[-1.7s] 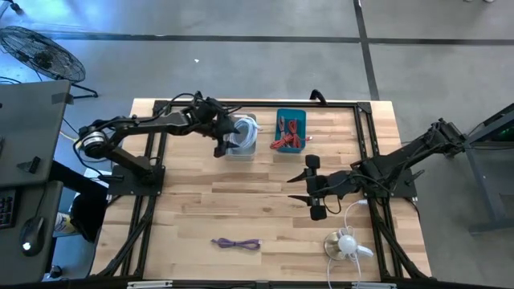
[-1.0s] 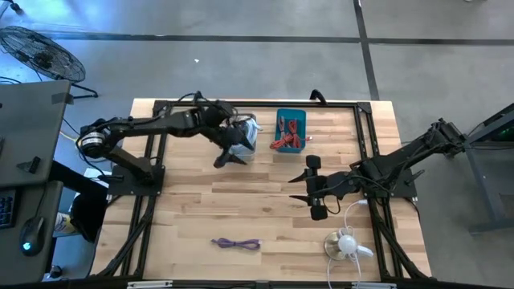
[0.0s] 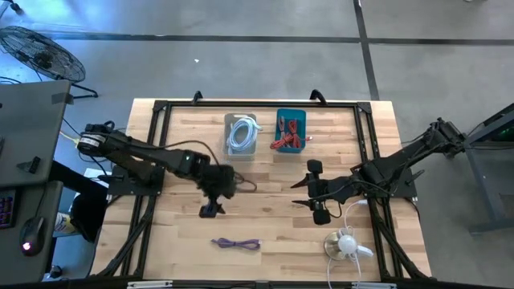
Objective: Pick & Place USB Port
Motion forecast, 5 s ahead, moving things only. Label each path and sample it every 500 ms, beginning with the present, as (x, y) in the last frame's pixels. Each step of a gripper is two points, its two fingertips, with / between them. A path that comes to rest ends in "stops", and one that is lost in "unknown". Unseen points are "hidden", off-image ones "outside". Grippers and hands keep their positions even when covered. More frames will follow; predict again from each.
purple coiled USB cable: (237, 243) (237, 243) (237, 243) (237, 243) (237, 243) (237, 243) (240, 242) (245, 240) (250, 238) (262, 223) (275, 214)
robot's left gripper: (229, 199)/(224, 213) (227, 212)/(221, 227) (231, 230)/(225, 244) (233, 231)/(227, 246) (233, 229)/(228, 245) (233, 236)/(227, 251) (235, 237)/(229, 252) (234, 238)/(232, 243) (239, 236)/(239, 237) (255, 216)/(255, 216) (267, 210)/(267, 210)
robot's right gripper: (293, 201)/(292, 189) (293, 202)/(291, 189) (293, 204)/(292, 192) (296, 213)/(294, 200) (301, 223)/(298, 210) (305, 227)/(302, 214) (304, 229)/(301, 215) (302, 230)/(299, 217) (302, 230)/(299, 217) (301, 232)/(297, 218) (293, 219)/(291, 205)

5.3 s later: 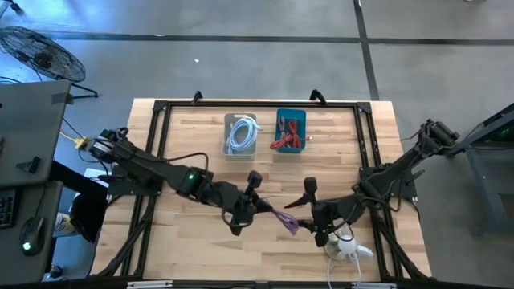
purple coiled USB cable: (280, 216) (280, 215) (280, 211) (285, 188) (290, 166) (292, 145) (291, 124) (287, 128) (283, 131) (279, 134) (279, 134)
robot's left gripper: (272, 208)/(272, 208) (272, 209)/(272, 209) (274, 207)/(274, 207) (275, 205)/(274, 206) (265, 198)/(264, 201) (244, 188)/(243, 191) (229, 175)/(228, 178) (224, 174)/(223, 177) (224, 170)/(223, 173) (202, 150)/(202, 154) (174, 126)/(174, 129)
robot's right gripper: (288, 222)/(285, 208) (282, 222)/(279, 208) (280, 218)/(279, 217) (278, 211)/(278, 210) (288, 180)/(288, 180) (290, 138)/(290, 138) (292, 123)/(292, 123) (288, 127)/(290, 125) (281, 131)/(285, 124) (315, 119)/(317, 108) (344, 139)/(343, 127)

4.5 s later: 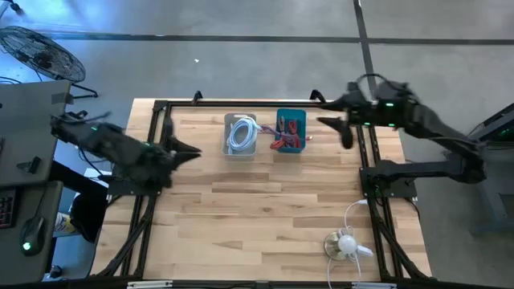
robot's left gripper: (202, 150)/(202, 154) (174, 126)/(174, 129) (162, 120)/(162, 123) (168, 132)/(169, 135) (175, 141)/(175, 144) (176, 143)/(176, 146) (176, 143)/(176, 146) (176, 143)/(176, 146) (179, 144)/(180, 147) (187, 148)/(187, 151) (196, 165)/(196, 168)
robot's right gripper: (315, 119)/(317, 108) (344, 139)/(343, 127) (344, 148)/(343, 136) (335, 157)/(333, 145) (324, 164)/(321, 153) (321, 166)/(318, 156) (320, 167)/(317, 158) (317, 167)/(316, 157) (317, 171)/(315, 161) stops

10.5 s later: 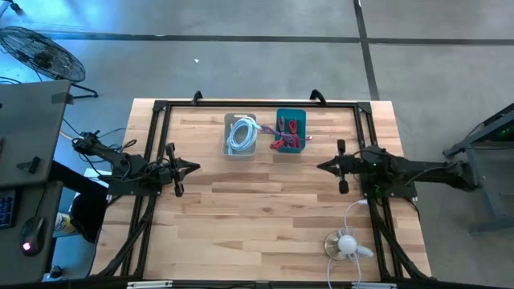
robot's left gripper: (200, 166)/(200, 167) (200, 166)/(200, 167) (200, 166)/(200, 167) (200, 166)/(200, 167) (200, 166)/(200, 167) (201, 159)/(201, 160) (199, 148)/(200, 149) stops

